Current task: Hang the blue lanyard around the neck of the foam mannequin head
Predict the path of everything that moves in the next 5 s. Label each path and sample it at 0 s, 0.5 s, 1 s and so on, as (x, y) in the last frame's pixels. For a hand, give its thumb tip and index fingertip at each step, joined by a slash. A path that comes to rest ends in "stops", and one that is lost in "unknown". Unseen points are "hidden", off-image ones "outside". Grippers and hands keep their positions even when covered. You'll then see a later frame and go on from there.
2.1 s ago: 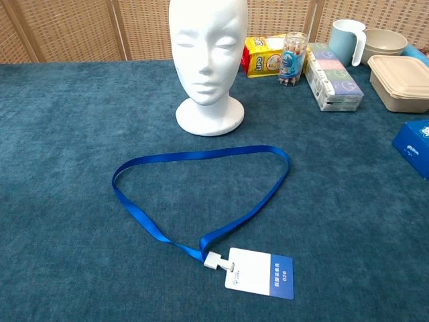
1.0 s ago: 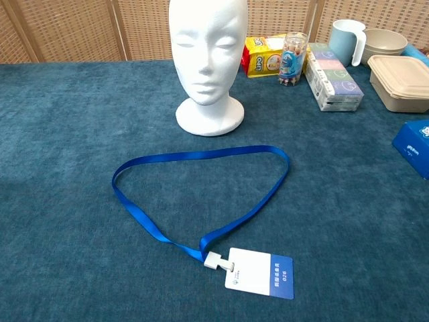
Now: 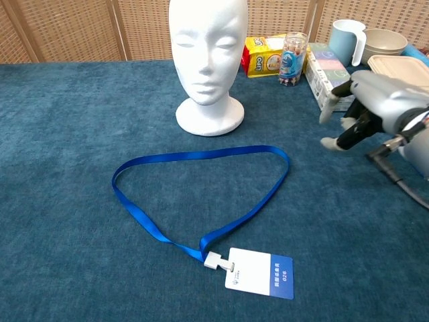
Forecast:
right robot hand: (323, 142)/(322, 121) (291, 152)/(292, 131) (289, 155)/(291, 135) (286, 158)/(288, 140) (284, 158)/(285, 142) (287, 159)/(288, 148) (287, 157)/(288, 149) (287, 156)/(287, 150) (285, 155)/(286, 150) (283, 151)/(285, 146) (282, 152)/(283, 147)

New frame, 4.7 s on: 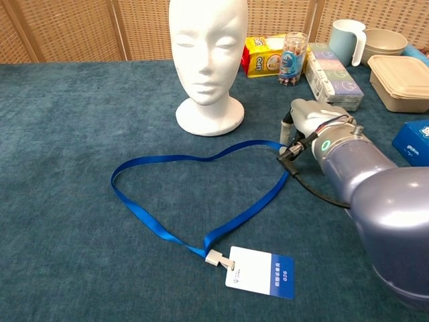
blue lanyard with ID badge: (212, 218) (212, 219) (213, 220) (213, 221) (214, 222) (214, 222) (214, 223) (214, 223) (214, 223) (208, 220) (191, 200)
left robot hand: outside (75, 148)/(70, 127) (90, 150)/(83, 131) (109, 160)/(102, 143) (122, 170)/(114, 155) (129, 175)/(122, 162) (128, 172)/(124, 164) (125, 169)/(124, 164) (122, 169)/(121, 165) (115, 160)/(114, 154) (97, 121)/(97, 115)
right robot hand: (282, 149)/(284, 144) (281, 154)/(282, 149) (282, 158)/(284, 152) (285, 161)/(286, 156) (288, 163)/(289, 157) (290, 163)/(291, 158) (291, 163)/(292, 159) (292, 163)/(292, 159) (290, 163)/(291, 159) (283, 159)/(284, 155) (275, 130)/(275, 124)

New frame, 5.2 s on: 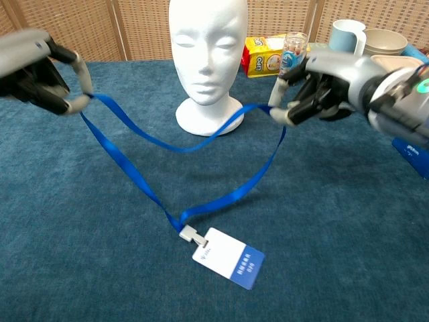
blue lanyard with ID badge: (182, 188) (169, 109) (181, 78) (187, 44) (207, 38) (216, 42) (216, 45) (207, 52) (208, 62) (227, 87) (224, 111)
left robot hand: (87, 99)/(88, 93) (52, 14)/(53, 11) outside outside outside outside outside outside outside outside outside
right robot hand: (273, 112)/(273, 105) (278, 33)/(279, 25) outside outside outside outside outside outside outside outside outside

